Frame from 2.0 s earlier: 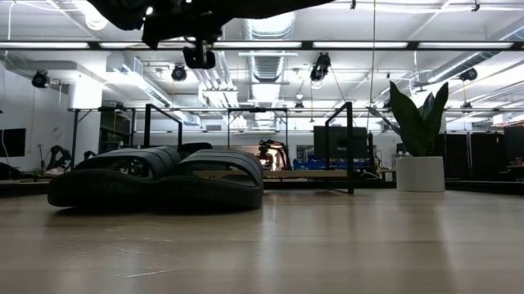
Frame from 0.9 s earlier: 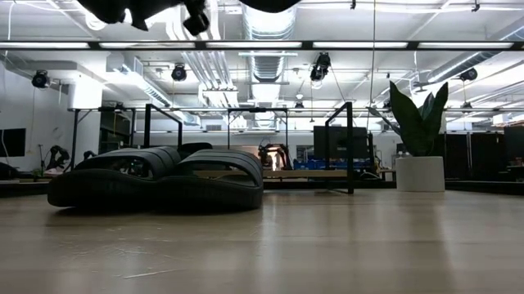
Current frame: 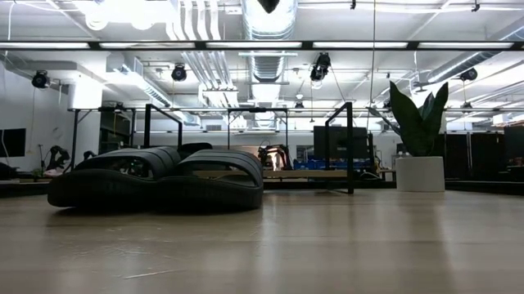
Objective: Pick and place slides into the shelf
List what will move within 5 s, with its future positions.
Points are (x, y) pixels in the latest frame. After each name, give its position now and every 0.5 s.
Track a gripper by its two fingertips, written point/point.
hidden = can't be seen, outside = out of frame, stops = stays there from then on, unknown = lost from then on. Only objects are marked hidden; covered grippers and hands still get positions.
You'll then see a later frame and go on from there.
black slide sandal: (269, 2) (251, 34) (234, 67) (237, 95) (238, 130) (237, 142) (237, 149) (240, 153) (244, 156) stops
robot's right gripper: outside (260, 21)/(260, 21) (250, 71)/(250, 71) (249, 94)/(249, 94) (249, 127)/(249, 127) (252, 138)/(252, 138) (248, 142)/(248, 142) (248, 149)/(252, 143) (238, 143)/(246, 136) (186, 110)/(194, 105) (194, 132)/(200, 127)

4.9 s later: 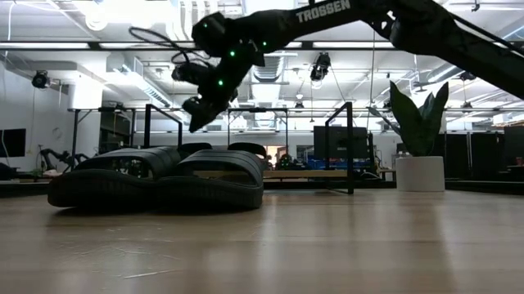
black slide sandal: (193, 157) (193, 157) (192, 156) (185, 153) (178, 149) (177, 147) (178, 150) (181, 156) stops
robot's right gripper: (190, 129)/(197, 124) (197, 133)/(204, 128) (202, 151)/(207, 144) (203, 146)/(203, 146) (192, 135)/(192, 135) (193, 131)/(193, 131) (190, 132)/(190, 132) (191, 142)/(196, 138) (194, 133)/(202, 128) (202, 137)/(204, 136) (206, 153)/(206, 153)

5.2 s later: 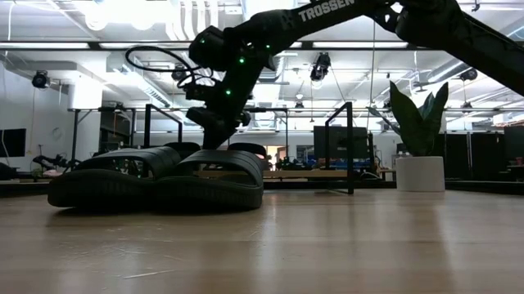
robot's right gripper: (204, 154)/(204, 154) (195, 150)/(195, 150) (205, 159)/(205, 159) (195, 161)/(195, 161) (183, 155)/(183, 155) (187, 156)/(187, 156) (192, 154)/(192, 154) (187, 153)/(187, 153) (176, 149)/(176, 149) (203, 124)/(204, 124) (228, 131)/(231, 125)

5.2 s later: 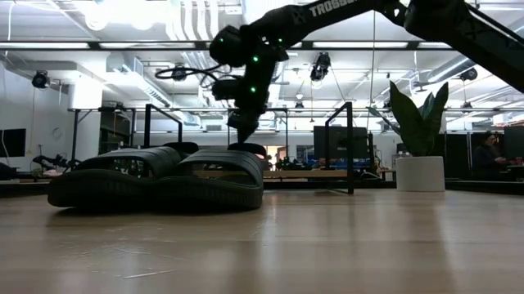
black slide sandal: (246, 157) (244, 156) (241, 156) (233, 156) (224, 155) (217, 155) stops
robot's right gripper: (239, 141)/(243, 134) (246, 151)/(249, 146) (240, 146)/(240, 146) (224, 134)/(224, 134) (221, 142)/(221, 142) (220, 142)/(221, 142) (218, 143)/(220, 140) (212, 127)/(217, 122) (209, 85)/(215, 82) (219, 47)/(222, 57) (225, 72)/(231, 90)

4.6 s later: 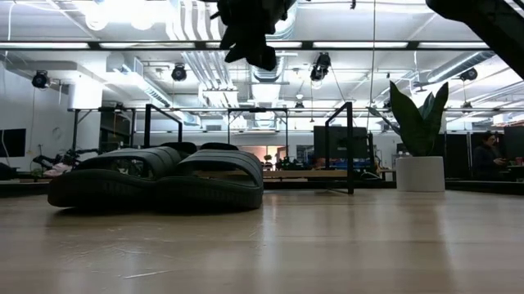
black slide sandal with ribbed strap: (210, 181) (210, 181) (210, 181) (211, 181) (212, 181) (213, 171) (224, 123) (235, 71) hidden hidden hidden
robot's right gripper: (224, 51)/(227, 61) (231, 87)/(239, 108) (234, 133)/(238, 158) (233, 136)/(237, 162) (238, 153)/(240, 171) (237, 164)/(237, 165) (241, 132)/(241, 132) (259, 53)/(259, 54) outside outside outside

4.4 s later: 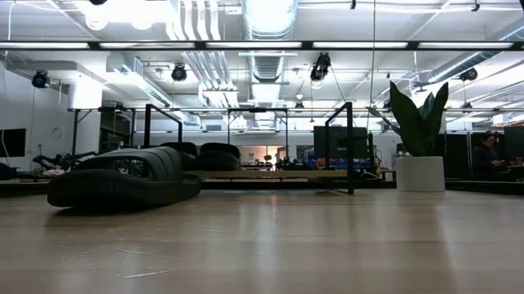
robot's right gripper: outside outside outside outside outside outside outside outside outside outside (218, 6)/outside

